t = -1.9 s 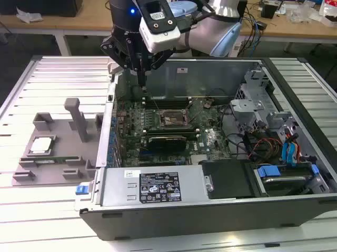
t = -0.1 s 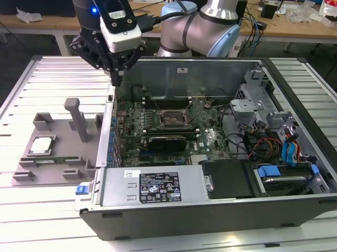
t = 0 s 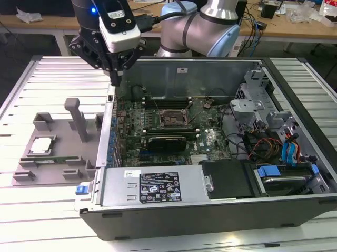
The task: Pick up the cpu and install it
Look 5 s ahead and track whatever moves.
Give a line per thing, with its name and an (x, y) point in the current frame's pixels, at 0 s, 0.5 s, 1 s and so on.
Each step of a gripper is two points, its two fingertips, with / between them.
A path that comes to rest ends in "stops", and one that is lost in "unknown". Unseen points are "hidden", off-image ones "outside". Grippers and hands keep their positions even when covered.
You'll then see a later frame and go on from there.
gripper: (118, 86)/(117, 86) (114, 86)/(114, 86) (109, 86)/(109, 86) (104, 86)/(103, 86) (97, 86)/(97, 86) (94, 86)/(94, 86) (90, 87)/(90, 87) (86, 87)/(85, 87) (82, 87)/(82, 87) (78, 87)/(78, 87) (74, 87)/(74, 87)

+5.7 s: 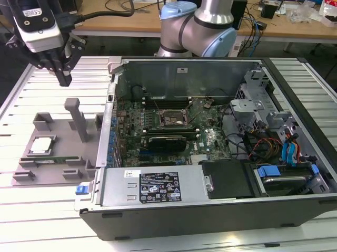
gripper: (69, 87)/(69, 87) (65, 87)/(64, 87) (60, 87)/(60, 87) (55, 87)/(55, 87) (51, 87)/(51, 87) (48, 87)/(48, 87) (44, 87)/(43, 87) (40, 87)/(40, 87) (37, 87)/(37, 87) (32, 87)/(32, 87) (28, 87)/(27, 87)

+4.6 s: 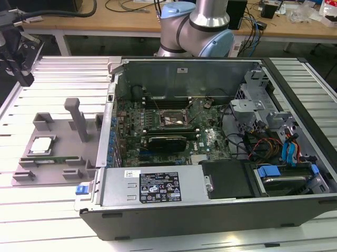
gripper: (31, 87)/(31, 87) (27, 87)/(26, 87) (22, 87)/(22, 87) (18, 88)/(18, 88) (13, 88)/(13, 88) (9, 88)/(9, 88) (9, 88)/(9, 88) (9, 88)/(9, 88) (17, 88)/(0, 87) (21, 87)/outside (21, 87)/outside

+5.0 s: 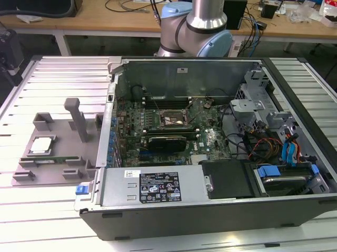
gripper: (21, 87)/outside (21, 88)/outside (22, 89)/outside (22, 90)/outside (23, 91)/outside (23, 91)/outside (23, 92)/outside stops

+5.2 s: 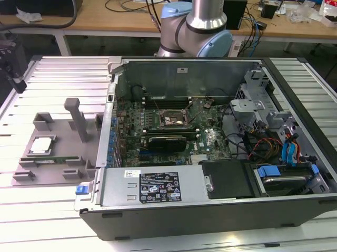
gripper: (25, 94)/outside (25, 95)/(0, 94) (26, 95)/(1, 95) (26, 96)/(1, 95) (26, 96)/(1, 96) (27, 97)/(2, 96) (27, 98)/(2, 97) (28, 99)/(3, 98) stops

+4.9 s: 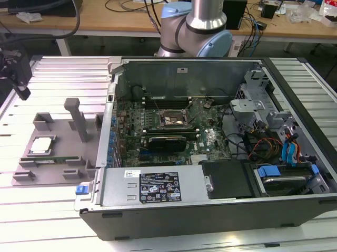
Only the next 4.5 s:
gripper: (29, 101)/(4, 100) (29, 101)/(5, 101) (30, 102)/(5, 101) (30, 103)/(6, 103) (31, 104)/(6, 103) (31, 104)/(7, 104) (33, 107)/(9, 107) (33, 109)/(9, 109) (32, 113)/(7, 113) (32, 112)/(7, 113)

